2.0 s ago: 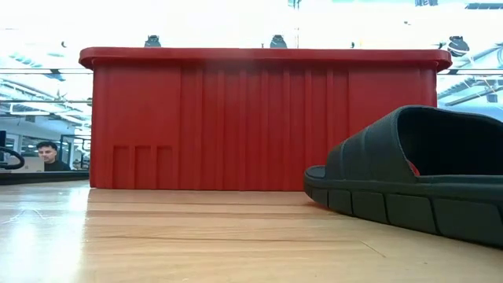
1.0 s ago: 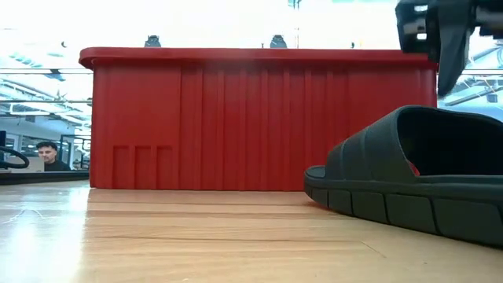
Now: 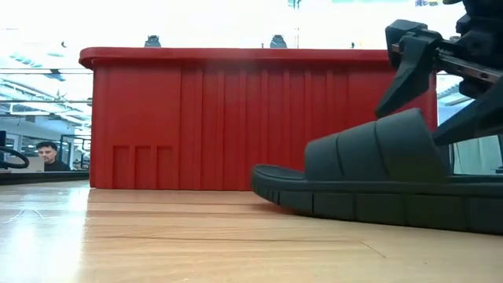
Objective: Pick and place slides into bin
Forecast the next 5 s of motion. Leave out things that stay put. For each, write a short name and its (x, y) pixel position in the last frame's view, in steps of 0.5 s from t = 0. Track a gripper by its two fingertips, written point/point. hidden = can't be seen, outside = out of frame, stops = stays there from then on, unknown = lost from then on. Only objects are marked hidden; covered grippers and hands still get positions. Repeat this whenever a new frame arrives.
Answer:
black slide sandal: (409, 178) (397, 176) (385, 175) (362, 138) (371, 24) (376, 1) stops
right gripper: (377, 116)/(423, 146) (353, 119)/(397, 144) (329, 123)/(371, 141) (344, 104)/(358, 108) outside outside outside outside outside outside outside

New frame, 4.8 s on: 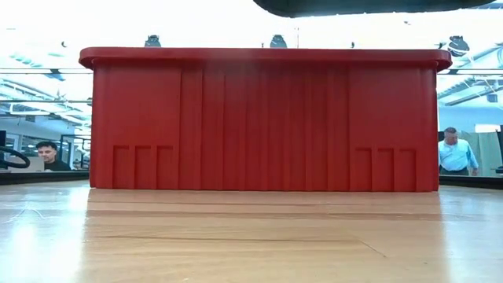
black slide sandal: (374, 0) (372, 0) (368, 5) (344, 14) (295, 12) (243, 8) (181, 46) hidden hidden hidden hidden
left gripper: outside outside outside outside outside outside (157, 17)/(162, 16) (160, 75)/(165, 73) (157, 89)/(162, 88) (154, 84)/(160, 82) (155, 80)/(163, 78)

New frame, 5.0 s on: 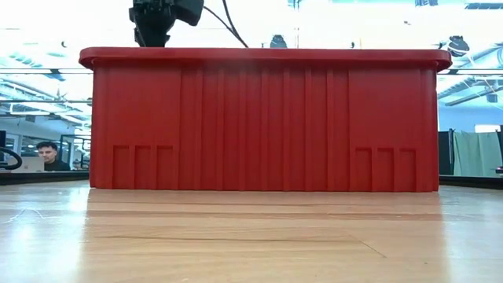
left gripper: (152, 79)/(160, 77) (189, 96)/(196, 95) (193, 113)/(199, 111) (192, 121)/(198, 120) (190, 123)/(196, 122) (188, 130)/(195, 128) (186, 128)/(193, 127) (181, 113)/(189, 111) (177, 97)/(185, 95) (160, 26)/(164, 25) outside

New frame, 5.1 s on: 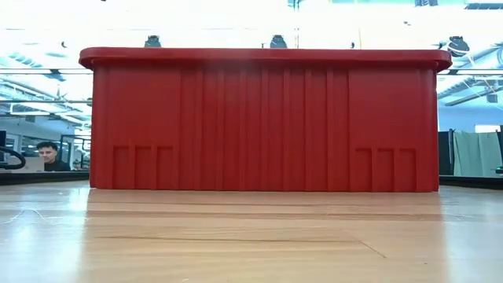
left gripper: outside outside (15, 18)/(54, 16) (30, 38)/(56, 37) (41, 46)/(52, 49) (35, 46)/(43, 49) stops

